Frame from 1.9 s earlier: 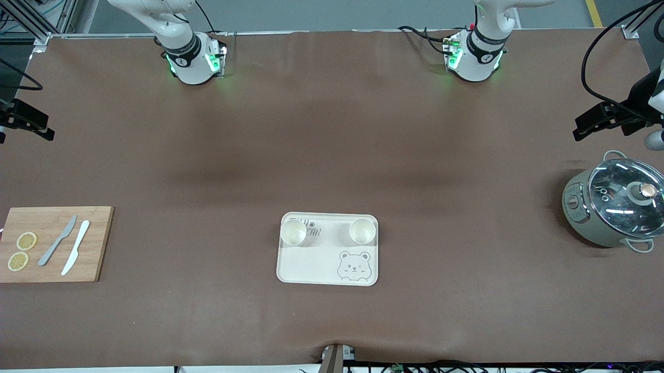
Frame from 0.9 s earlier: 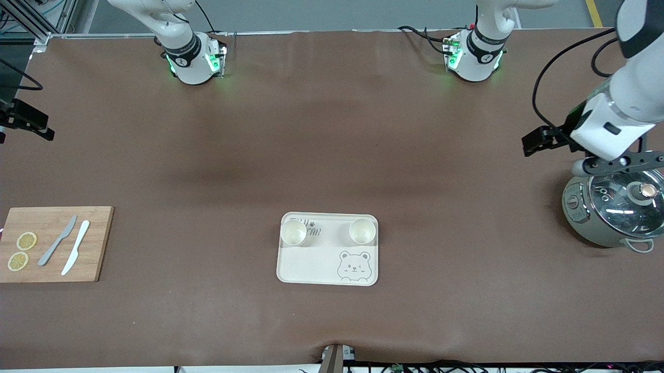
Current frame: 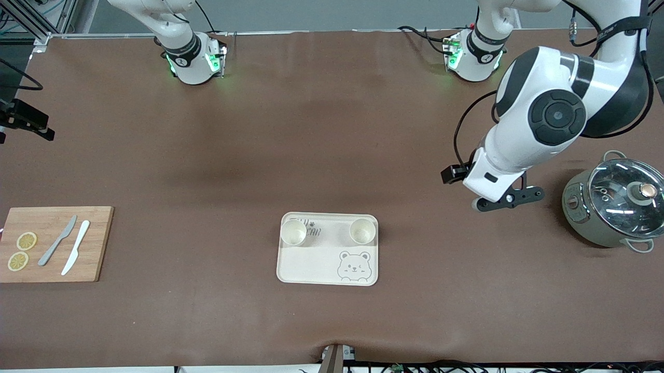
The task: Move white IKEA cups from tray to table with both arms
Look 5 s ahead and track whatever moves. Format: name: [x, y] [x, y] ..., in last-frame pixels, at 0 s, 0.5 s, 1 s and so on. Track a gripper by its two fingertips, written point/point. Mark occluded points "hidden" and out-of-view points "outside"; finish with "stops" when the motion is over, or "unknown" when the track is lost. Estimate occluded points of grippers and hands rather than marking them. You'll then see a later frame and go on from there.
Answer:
white cup: [294, 232] [294, 232] [294, 232] [294, 232] [294, 232] [294, 232] [294, 232] [294, 232] [294, 232] [293, 231] [259, 228]
white cup: [362, 231] [362, 231] [362, 231] [362, 231] [363, 232] [377, 242] [418, 238] [457, 232] [500, 227] [500, 227] [491, 224]
robot's left gripper: [451, 180]/[487, 172] [414, 203]/[446, 192] [378, 224]/[403, 211] [367, 229]/[384, 220] [368, 228]/[369, 227] [381, 241]/[382, 240] [429, 235]/[430, 234] [461, 227]/[462, 226] [515, 218]/[516, 218] [504, 222]/[505, 222] [497, 220]/[497, 219]
robot's right gripper: [6, 140]/[52, 137] [10, 145]/[55, 142] [32, 165]/[73, 162] [58, 184]/[97, 179] [111, 197]/[143, 196] [165, 211]/[196, 216] [217, 220]/[246, 227] [267, 219]/[293, 228] [274, 222]/[287, 227] [284, 225]/[284, 225] [259, 224]/[259, 224]

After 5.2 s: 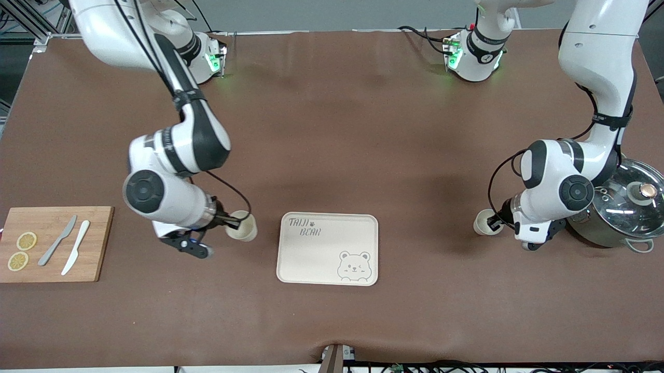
white cup: [242, 226] [193, 219] [152, 212] [141, 209] stops
robot's left gripper: [491, 221]/[496, 217] [492, 229]/[512, 213] [511, 218]/[538, 204] [533, 210]/[567, 198] [550, 207]/[587, 199] [584, 187]/[626, 180] [605, 150]/[653, 141] [608, 144]/[659, 138] [602, 133]/[653, 130] [588, 124]/[635, 123] [579, 122]/[626, 121]
robot's right gripper: [231, 221]/[231, 221] [170, 215]/[170, 215] [130, 212]/[131, 212] [125, 208]/[125, 208] [131, 209]/[132, 209] [117, 213]/[137, 212] [95, 227]/[126, 223] [65, 228]/[103, 219] [33, 174]/[76, 164] [24, 136]/[68, 137] [19, 139]/[64, 134]

